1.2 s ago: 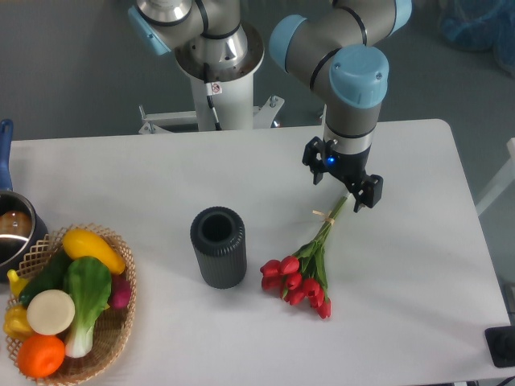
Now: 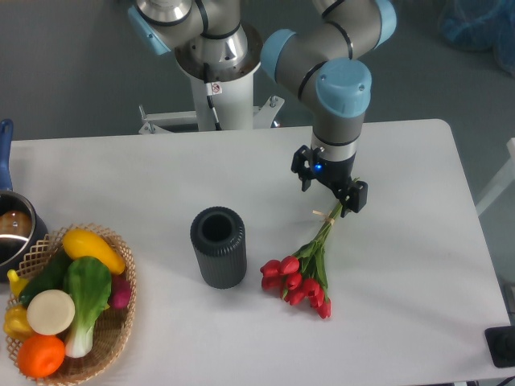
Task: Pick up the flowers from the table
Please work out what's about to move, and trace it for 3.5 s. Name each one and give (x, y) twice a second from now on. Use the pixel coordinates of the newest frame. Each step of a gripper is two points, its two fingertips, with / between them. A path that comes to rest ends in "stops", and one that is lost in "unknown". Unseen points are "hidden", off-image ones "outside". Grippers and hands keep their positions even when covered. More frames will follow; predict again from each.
bunch of red tulips: (309, 261) (309, 261) (309, 261) (309, 261) (308, 262) (302, 260) (303, 257) (318, 242)
gripper: (343, 214)/(307, 190) (335, 219)/(299, 198) (323, 236)/(288, 215) (319, 250)/(283, 228) (321, 268)/(286, 246) (301, 264)/(296, 260) (302, 259)/(301, 258) (321, 243)/(319, 242)

